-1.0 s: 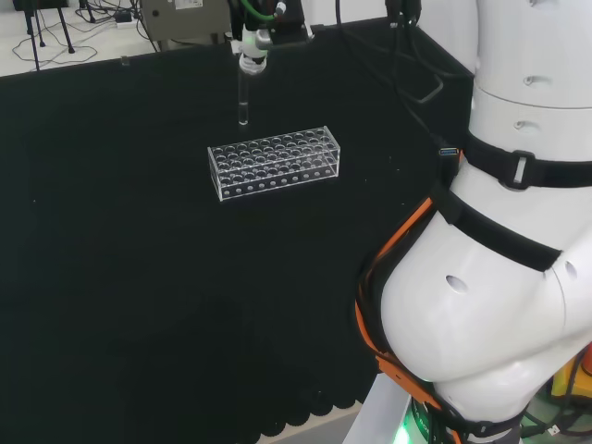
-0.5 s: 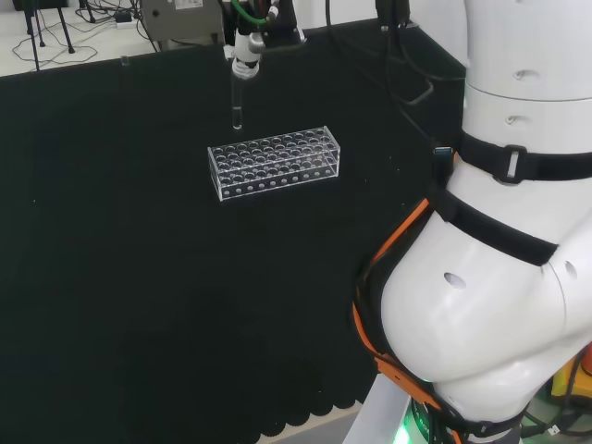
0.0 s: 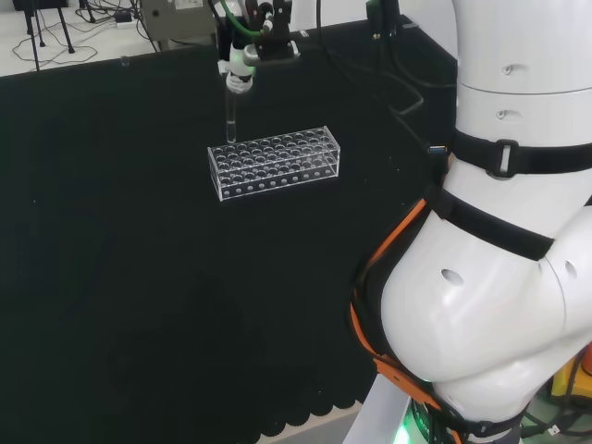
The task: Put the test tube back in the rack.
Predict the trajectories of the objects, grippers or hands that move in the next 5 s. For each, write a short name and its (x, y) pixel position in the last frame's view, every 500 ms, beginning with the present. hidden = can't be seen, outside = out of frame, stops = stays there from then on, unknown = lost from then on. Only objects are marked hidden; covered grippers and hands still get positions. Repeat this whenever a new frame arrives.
clear glass test tube: (230, 112) (228, 120) (231, 126) (233, 132) (230, 136) (233, 134) (236, 133) (237, 135) (235, 137) (233, 139) (233, 142)
robot's hand: (245, 79) (241, 87) (245, 93) (246, 99) (243, 104) (245, 100) (249, 101) (250, 102) (248, 104) (246, 106) (245, 109)

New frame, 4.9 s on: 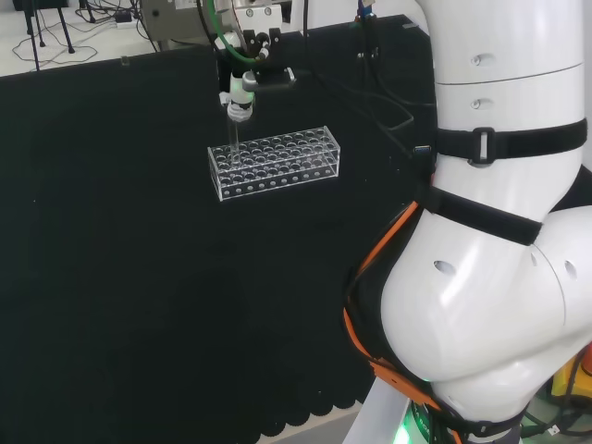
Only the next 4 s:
clear glass test tube: (233, 142) (235, 146) (235, 151) (236, 155) (236, 161) stops
robot's hand: (245, 108) (246, 114) (247, 120) (248, 124) (247, 131) (243, 139) (244, 143) (240, 139) (233, 115)

